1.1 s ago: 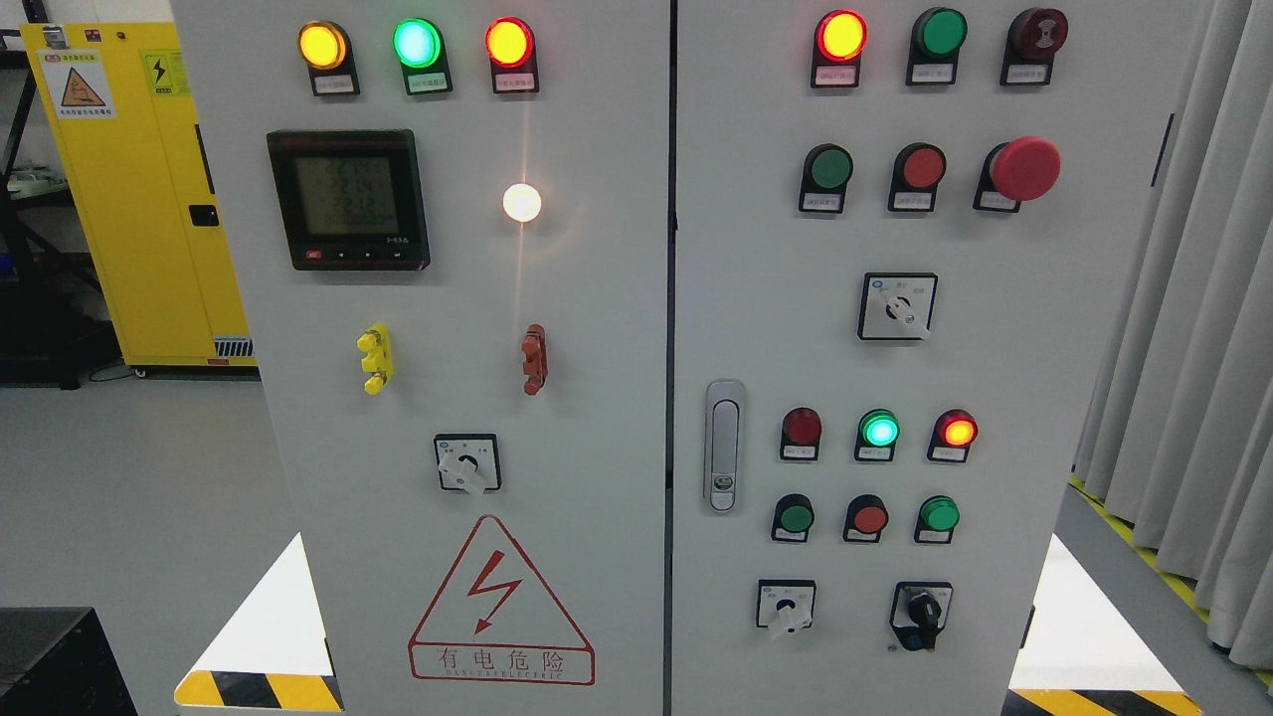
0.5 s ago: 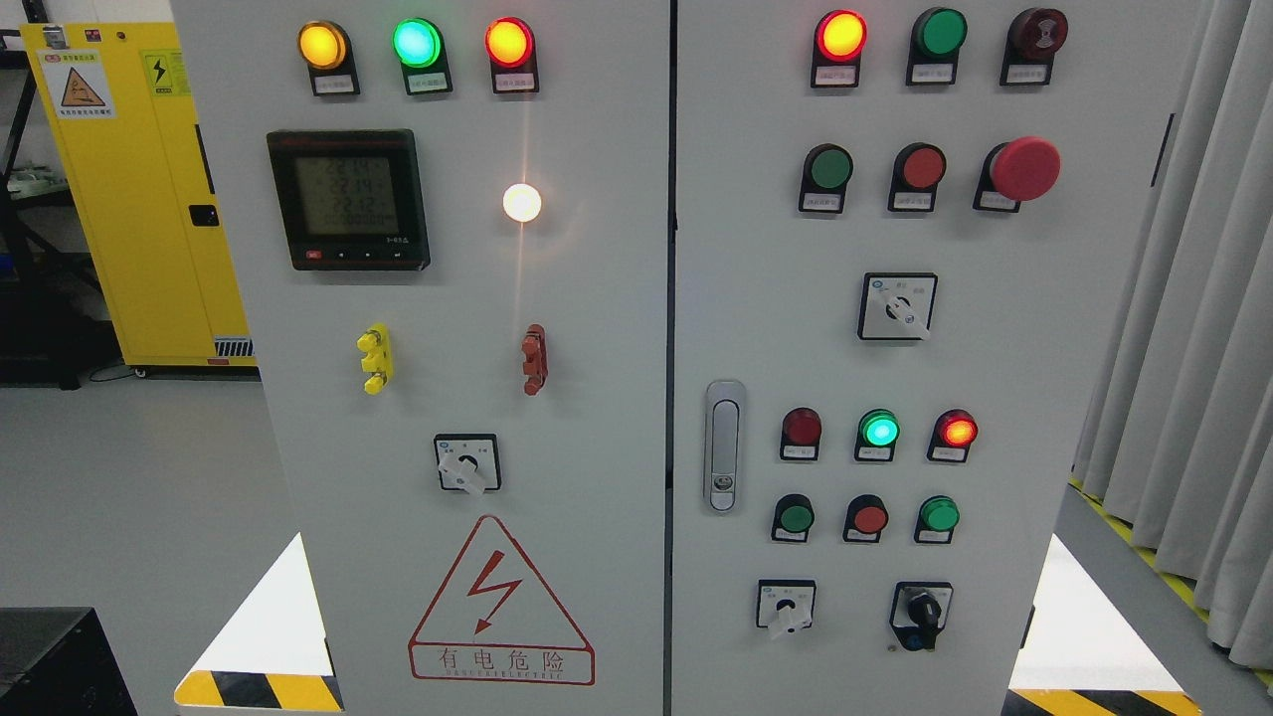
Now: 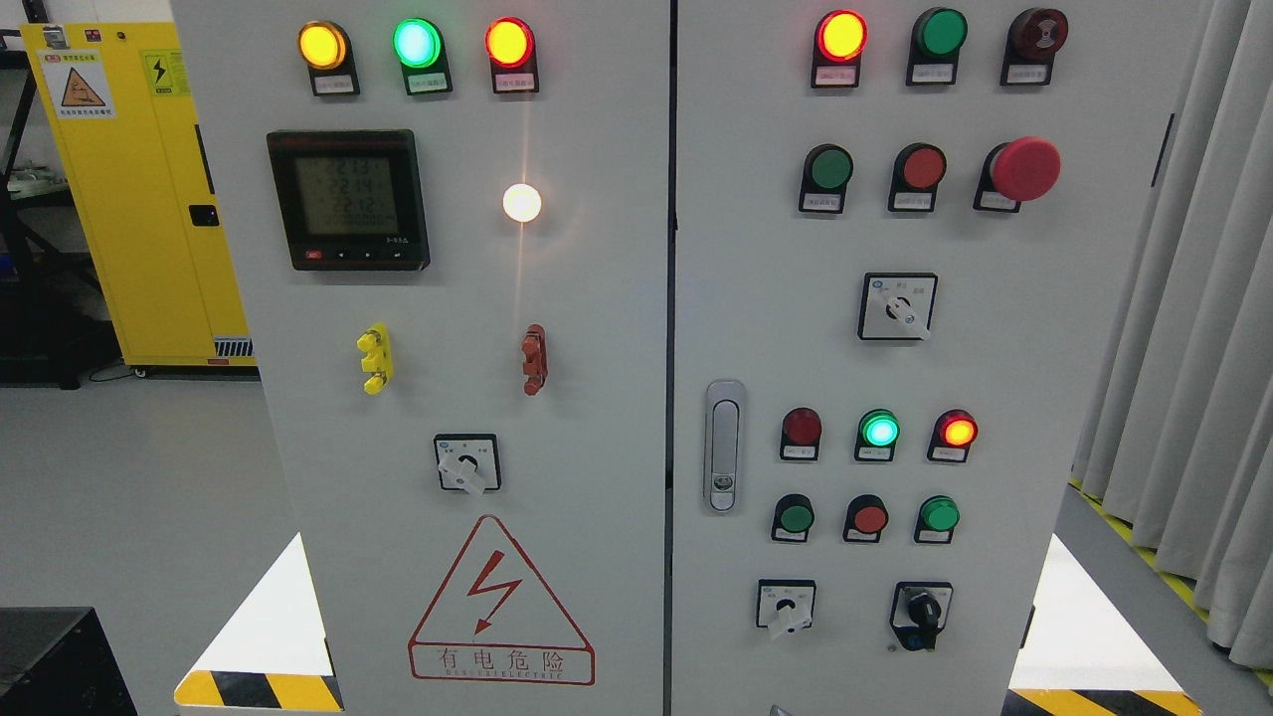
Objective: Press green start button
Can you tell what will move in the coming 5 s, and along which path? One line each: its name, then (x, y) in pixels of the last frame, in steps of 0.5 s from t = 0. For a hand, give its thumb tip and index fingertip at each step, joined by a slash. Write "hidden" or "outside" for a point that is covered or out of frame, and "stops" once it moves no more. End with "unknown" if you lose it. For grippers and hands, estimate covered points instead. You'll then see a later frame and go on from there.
robot hand: (766, 714)/(776, 708) (776, 714)/(792, 670) (786, 690)/(804, 579) (796, 624)/(806, 523) (795, 621)/(804, 523) (794, 617)/(802, 523) (794, 613)/(800, 523) (790, 607)/(796, 519) (790, 607)/(796, 519) (794, 611)/(800, 523) (790, 619)/(802, 529)

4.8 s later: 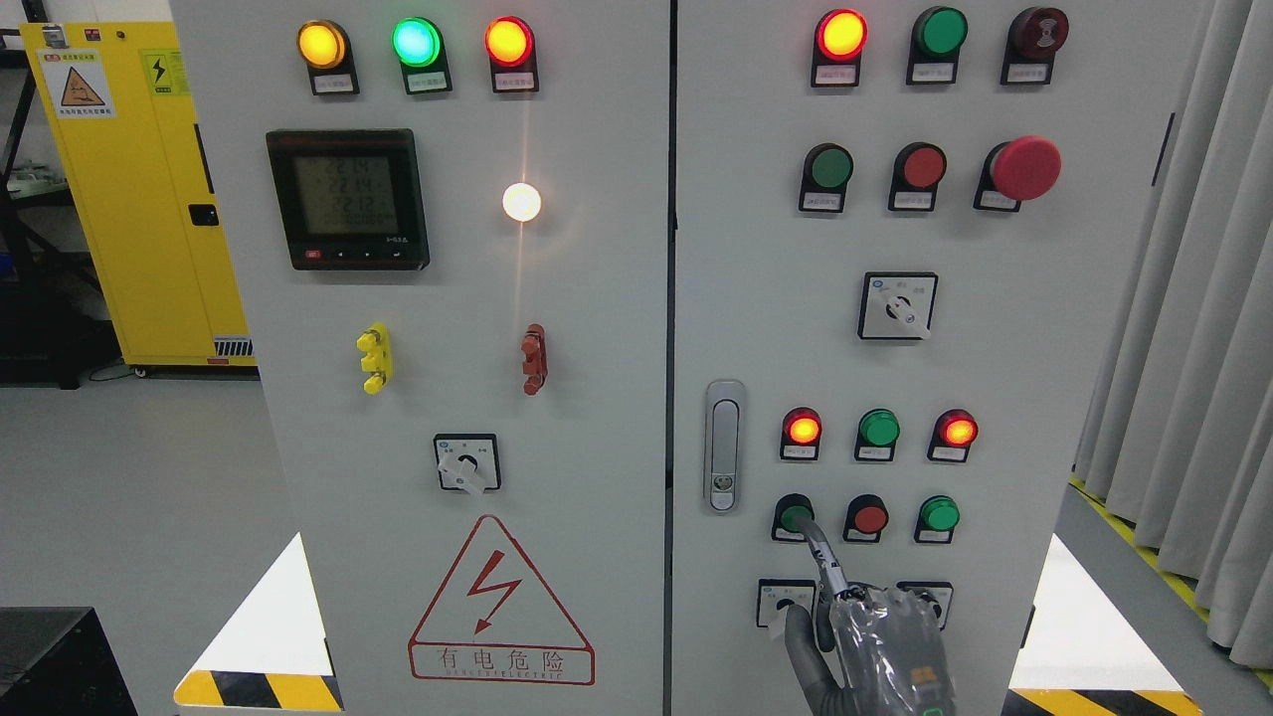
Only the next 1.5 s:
robot hand: (794, 609)/(804, 523) (784, 633)/(799, 538) (804, 654)/(834, 558) (808, 658)/(843, 558)

